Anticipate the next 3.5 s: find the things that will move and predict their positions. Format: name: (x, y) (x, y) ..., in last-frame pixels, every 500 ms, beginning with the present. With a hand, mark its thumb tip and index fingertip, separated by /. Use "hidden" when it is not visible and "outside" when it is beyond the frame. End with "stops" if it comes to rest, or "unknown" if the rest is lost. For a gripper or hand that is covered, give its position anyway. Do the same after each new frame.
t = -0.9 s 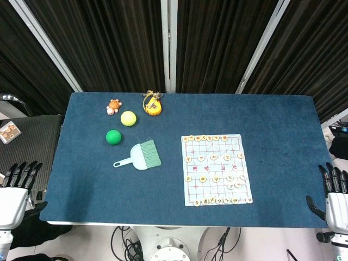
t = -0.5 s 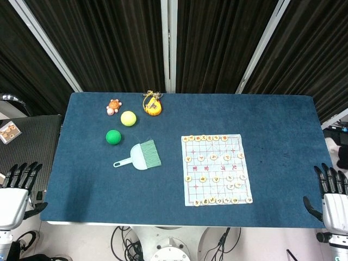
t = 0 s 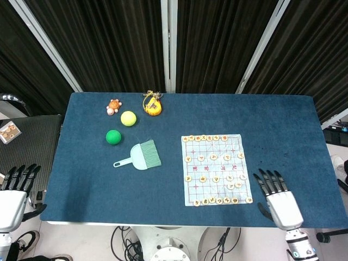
round wooden Chinese chess piece: (197, 203) (197, 203) (197, 203) (197, 203) (197, 203) (196, 200) (196, 190) (196, 187)
left robot hand: (46, 205)/(40, 166) (42, 205)/(35, 169) (41, 204)/(33, 170) (39, 205)/(29, 170) (38, 205)/(27, 171) stops
right robot hand: (259, 203)/(254, 174) (215, 210)/(201, 187) (198, 198)/(193, 182) (191, 195)/(188, 180) (191, 194)/(188, 179) (191, 191)/(188, 175) (192, 181)/(189, 165) (191, 178)/(189, 162)

